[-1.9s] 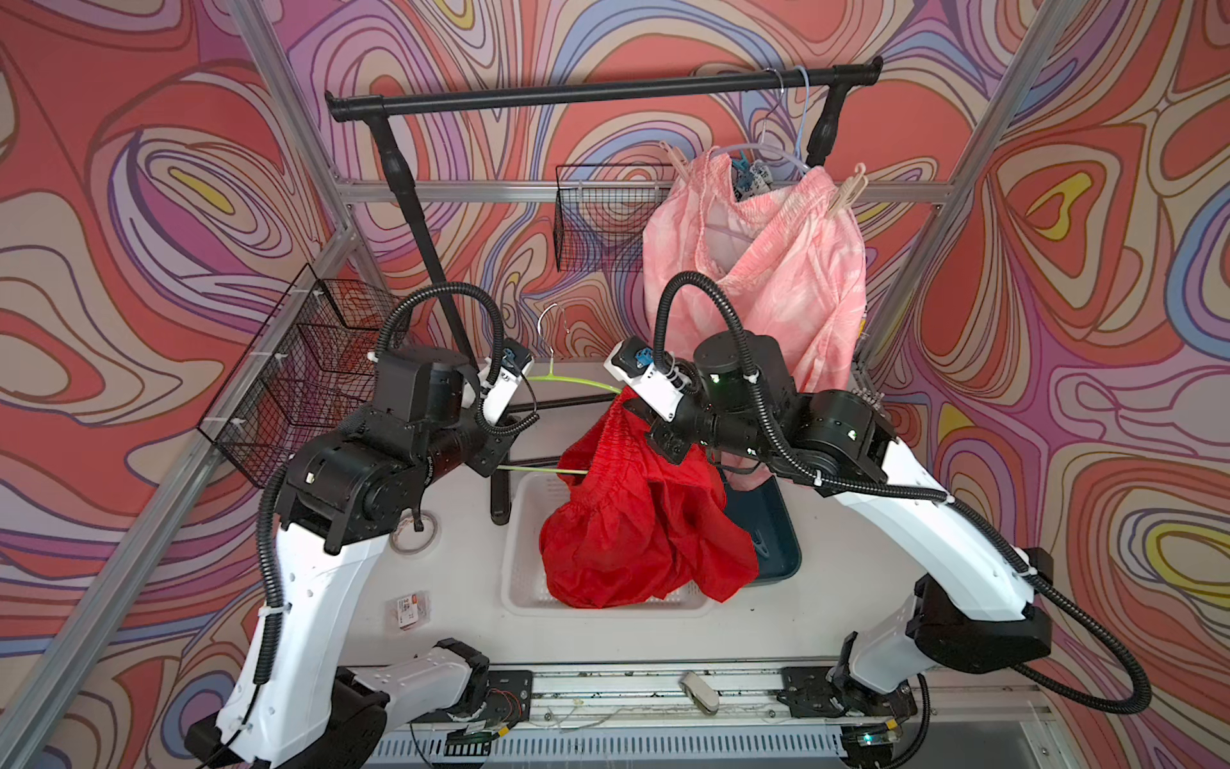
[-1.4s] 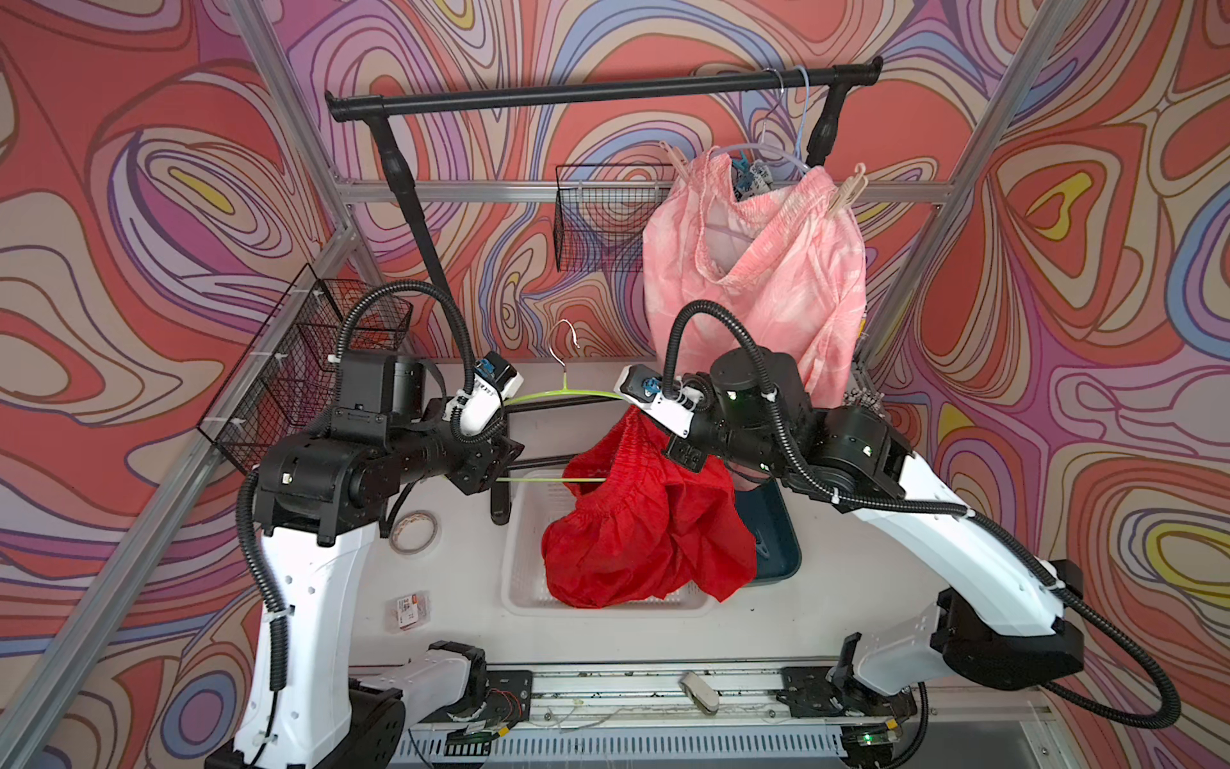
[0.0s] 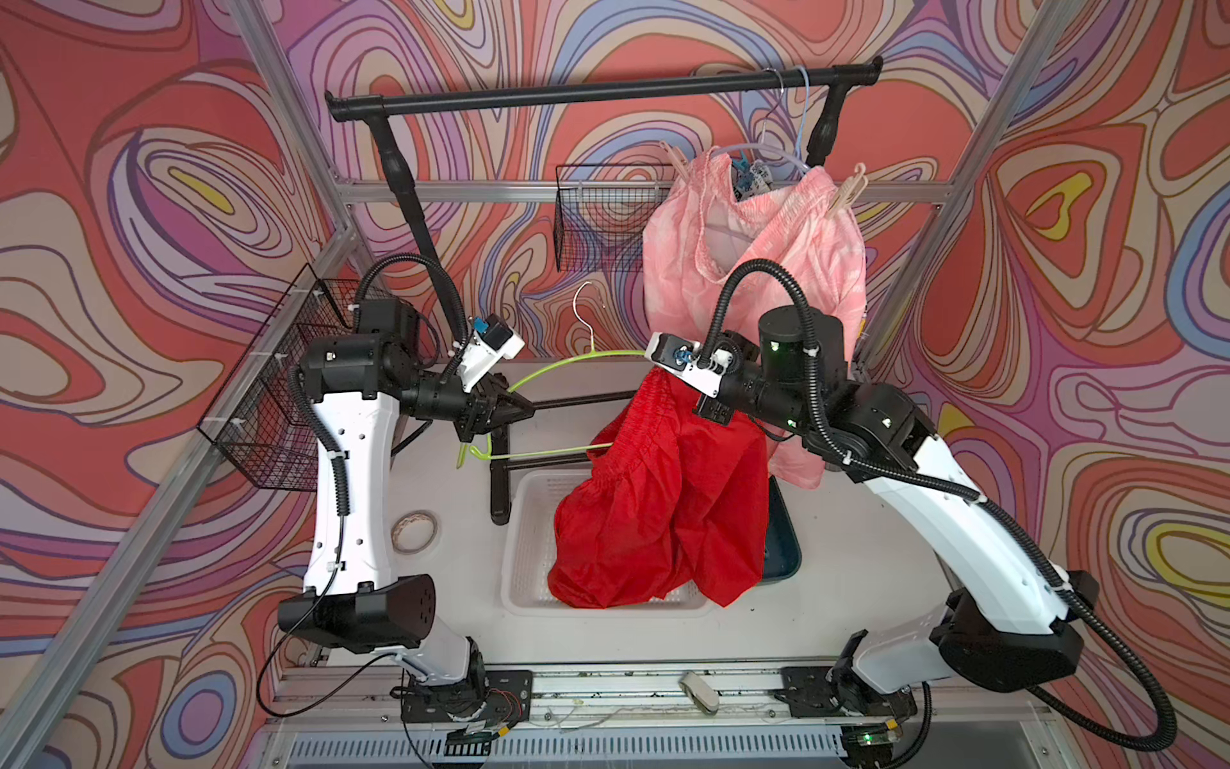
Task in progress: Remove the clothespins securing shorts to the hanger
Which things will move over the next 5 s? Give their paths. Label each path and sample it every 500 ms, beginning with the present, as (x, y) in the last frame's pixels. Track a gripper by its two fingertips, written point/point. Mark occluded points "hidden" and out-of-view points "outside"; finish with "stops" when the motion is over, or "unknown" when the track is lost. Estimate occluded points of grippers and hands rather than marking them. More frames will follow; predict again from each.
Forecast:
red shorts: (663, 496) (657, 496) (644, 500) (640, 500) (635, 500) (634, 497) (645, 485) (636, 475) (628, 490) (605, 531) (573, 545)
lime green hanger: (582, 394) (561, 409) (536, 436) (529, 435) (521, 433) (519, 430) (515, 426) (512, 410) (485, 391) (434, 369) (425, 350)
robot's left gripper: (530, 407)/(532, 410) (504, 428)/(507, 432) (489, 458)/(493, 462) (479, 455)/(483, 459) (474, 458)/(479, 462) (477, 457)/(481, 461) (473, 459)/(478, 464) (426, 442)/(433, 445) (433, 477)/(439, 482) (369, 431)/(377, 433) (382, 409)/(389, 409)
robot's right gripper: (668, 361)/(669, 358) (643, 374)/(647, 365) (607, 386)/(615, 366) (601, 402)/(612, 378) (561, 430)/(580, 411) (576, 393)/(576, 393) (664, 373)/(664, 373) (648, 396)/(648, 396) (660, 348)/(660, 348) (539, 434)/(539, 434) (526, 489)/(526, 489)

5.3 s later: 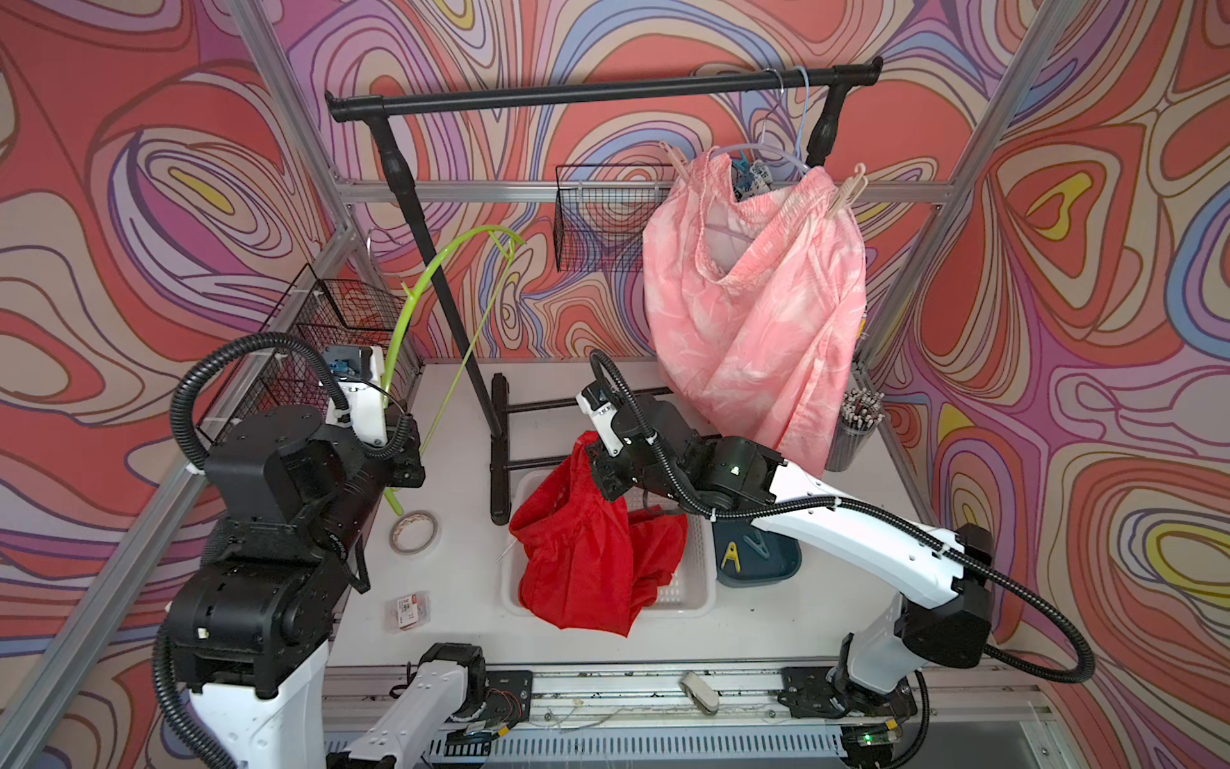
lime green hanger: (440, 346) (444, 258) (455, 230) (469, 208) (475, 204) (462, 225) (462, 236) stops
robot's left gripper: (397, 401)/(404, 402) (410, 305)/(417, 305) (449, 269)/(455, 269) (442, 239)/(448, 239) (461, 251)/(467, 251) (442, 296)/(482, 296) (424, 332)/(471, 332) (437, 396)/(483, 398) (455, 421)/(496, 423) (489, 419)/(523, 422) (501, 421)/(534, 425)
robot's right gripper: (587, 450)/(587, 450) (619, 497)/(619, 497) (644, 505)/(644, 505) (634, 510)/(647, 505) (634, 480)/(654, 470) (641, 478)/(661, 468) (636, 533)/(653, 523) (643, 554)/(664, 546) (661, 515)/(661, 515) (676, 511)/(676, 511) (658, 505)/(673, 500)

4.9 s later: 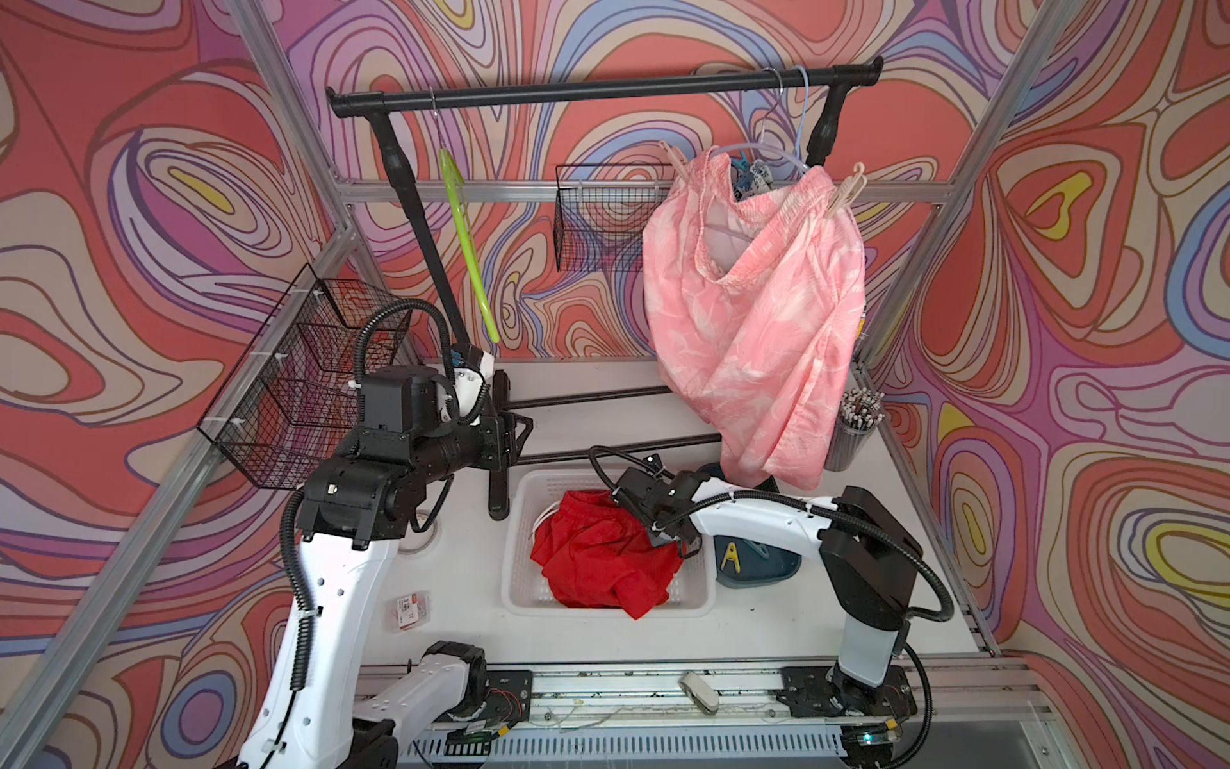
pink shorts: (759, 313) (759, 313) (759, 313) (759, 313) (759, 313) (759, 313) (742, 317) (700, 316) (657, 315) (615, 313) (606, 309)
lavender hanger: (761, 181) (761, 181) (761, 181) (761, 181) (761, 181) (757, 181) (746, 181) (703, 182) (661, 183) (619, 185) (599, 186)
pink clothespin: (676, 161) (676, 161) (676, 161) (676, 161) (676, 161) (673, 160) (665, 158) (635, 149) (605, 141) (575, 133) (548, 138)
beige clothespin: (848, 188) (848, 188) (848, 188) (848, 188) (848, 188) (853, 188) (840, 192) (776, 203) (713, 214) (650, 225) (641, 223)
robot's left gripper: (498, 420)/(531, 424) (514, 422)/(546, 428) (526, 417)/(556, 426) (553, 414)/(581, 424) (570, 404)/(597, 414) (575, 402)/(601, 411) (580, 404)/(605, 413) stops
robot's right gripper: (669, 519)/(681, 515) (657, 395)/(680, 389) (751, 324)/(782, 316) (867, 260)/(935, 252) (816, 250)/(877, 237) (805, 262)/(842, 253) (797, 261)/(838, 250) (801, 255)/(822, 248) (720, 262)/(736, 255) (633, 283)/(655, 268) (642, 265)/(646, 263)

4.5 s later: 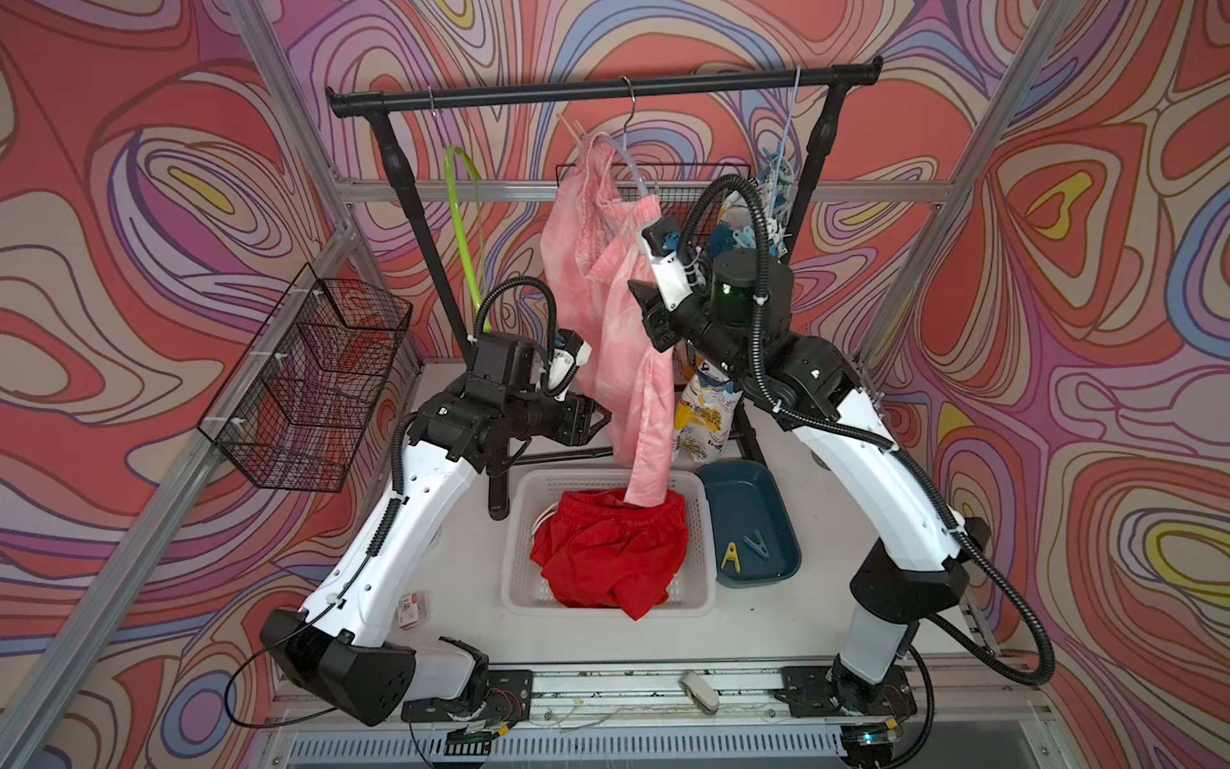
pink shorts: (615, 313) (606, 309) (598, 304) (599, 294) (602, 287) (646, 338) (695, 400) (692, 415) (682, 440) (638, 447) (644, 460)
lavender hanger: (619, 185) (599, 186) (578, 186) (575, 172) (574, 160) (624, 211) (665, 276) (662, 282) (641, 302) (577, 336) (588, 357)
pink clothespin: (575, 133) (548, 138) (521, 144) (513, 132) (507, 123) (540, 179) (560, 253) (529, 264) (502, 290) (462, 339) (479, 362)
beige clothespin: (650, 225) (641, 223) (632, 221) (631, 208) (635, 198) (709, 240) (780, 293) (826, 309) (807, 321) (698, 329) (706, 352)
robot's left gripper: (585, 408)/(610, 417) (584, 411)/(609, 420) (581, 417)/(606, 426) (581, 422)/(606, 431) (580, 429)/(605, 437) (579, 424)/(604, 432) (516, 402)/(544, 409) (481, 406)/(504, 400) (536, 419)/(558, 418) (538, 481)/(561, 486) (504, 492)/(533, 506)
robot's right gripper: (633, 283)/(655, 268) (642, 265)/(646, 263) (634, 258)/(637, 257) (636, 258)/(639, 256) (631, 232)/(634, 231) (724, 254)/(727, 252) (758, 349)/(761, 347) (809, 354)/(810, 351) (790, 366)/(791, 363) (682, 361)/(683, 358) (707, 392)/(709, 389)

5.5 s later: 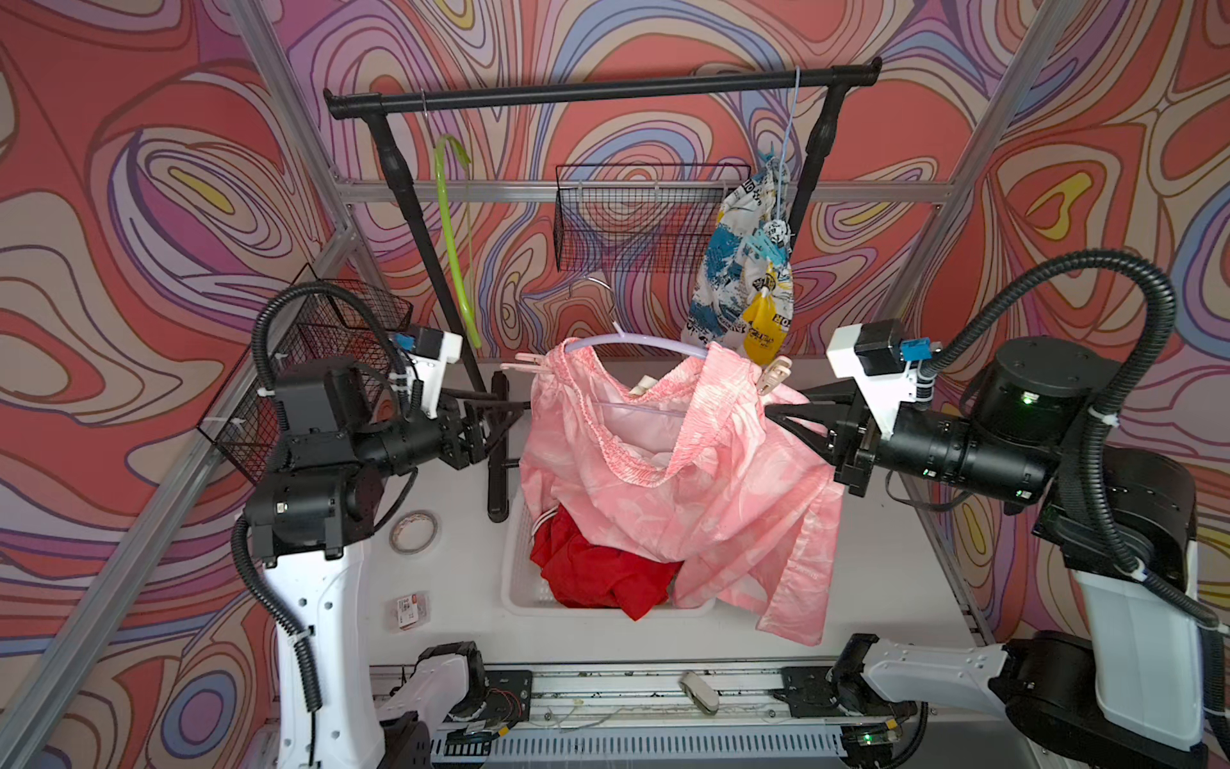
pink shorts: (676, 477) (671, 473) (665, 471) (660, 466) (657, 464) (657, 465) (651, 464) (641, 461) (644, 468) stops
lavender hanger: (636, 365) (627, 363) (615, 361) (610, 358) (607, 356) (607, 356) (605, 357) (600, 362) (602, 370) stops
pink clothespin: (525, 363) (521, 363) (502, 363) (494, 359) (490, 356) (489, 358) (480, 363) (463, 373) (468, 380) stops
beige clothespin: (771, 377) (750, 371) (742, 363) (742, 359) (743, 356) (747, 358) (749, 357) (747, 358) (751, 367) (755, 375) (738, 372)
robot's left gripper: (498, 400)/(522, 410) (494, 366)/(506, 383) (497, 361)/(508, 381) (511, 343)/(515, 363) (513, 351)/(516, 370) (512, 353)/(515, 365) (497, 357)/(499, 363) (479, 362)/(483, 369) (485, 355)/(489, 365) (494, 361)/(496, 369) (493, 364)/(494, 369)
robot's right gripper: (768, 407)/(769, 404) (749, 402)/(751, 399) (740, 399)/(741, 396) (736, 394)/(737, 391) (736, 392)/(738, 389) (740, 393)/(741, 390) (739, 393)/(740, 390) (735, 394)/(737, 392) (737, 399)/(738, 396) (741, 410)/(742, 407) (740, 409)/(741, 406)

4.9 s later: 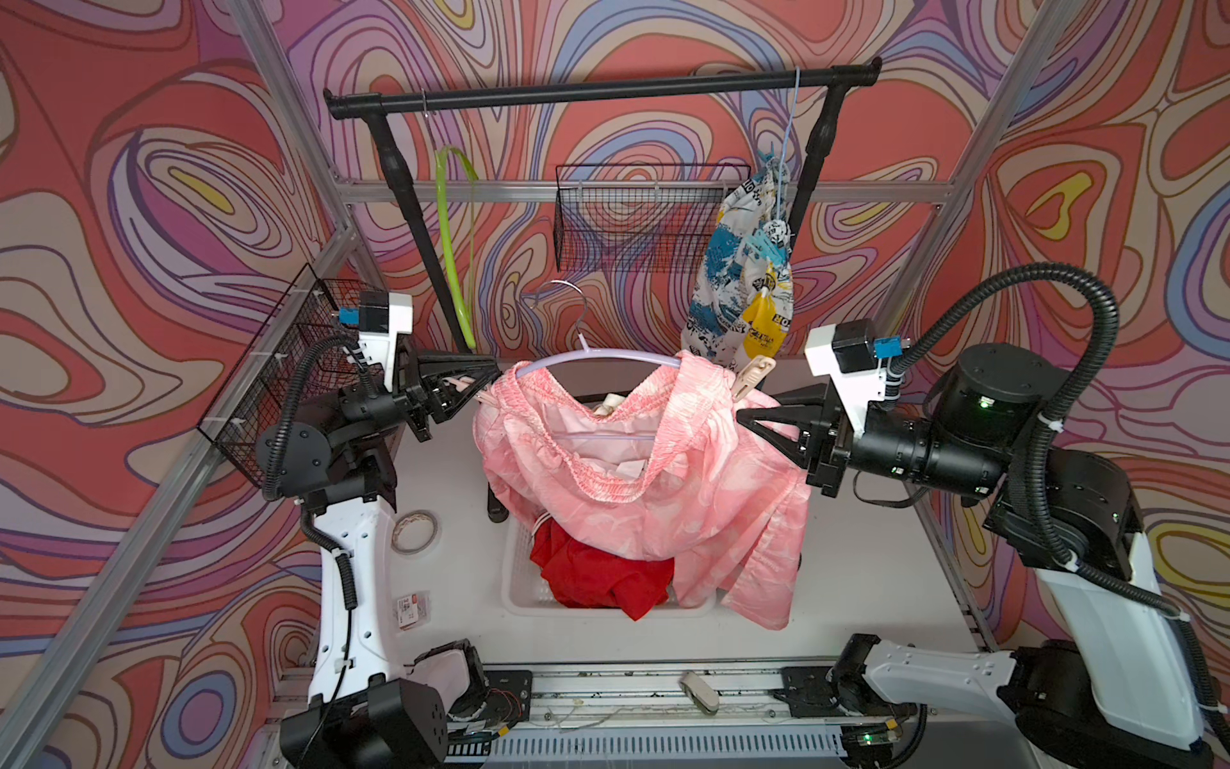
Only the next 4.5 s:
pink shorts: (644, 479) (645, 471) (623, 457) (600, 451) (591, 449) (597, 456) (620, 462) (642, 467) (658, 482) (656, 488)
lavender hanger: (602, 383) (594, 367) (564, 361) (542, 361) (542, 361) (549, 372) (570, 375) (591, 378) (587, 398) (588, 412)
pink clothespin: (473, 388) (469, 384) (502, 454) (615, 558) hidden hidden hidden hidden hidden hidden
beige clothespin: (751, 377) (703, 360) (653, 346) (632, 342) (629, 342) (635, 353) (669, 360) (703, 367) (700, 383) (692, 395)
robot's left gripper: (495, 363)/(497, 368) (469, 347)/(471, 353) (545, 409)/(547, 416) (657, 532)/(660, 539) (765, 553)/(769, 559) (768, 505)/(789, 527) (757, 515)/(775, 543) (565, 454)/(591, 475) (500, 381)/(534, 398) (554, 394)/(555, 395)
robot's right gripper: (739, 412)/(740, 409) (708, 390)/(710, 388) (644, 365)/(645, 362) (638, 376)/(640, 374) (637, 370)/(638, 368) (640, 384)/(641, 381) (652, 386)/(654, 383) (705, 399)/(706, 396) (704, 416)/(705, 414) (700, 425)/(701, 422)

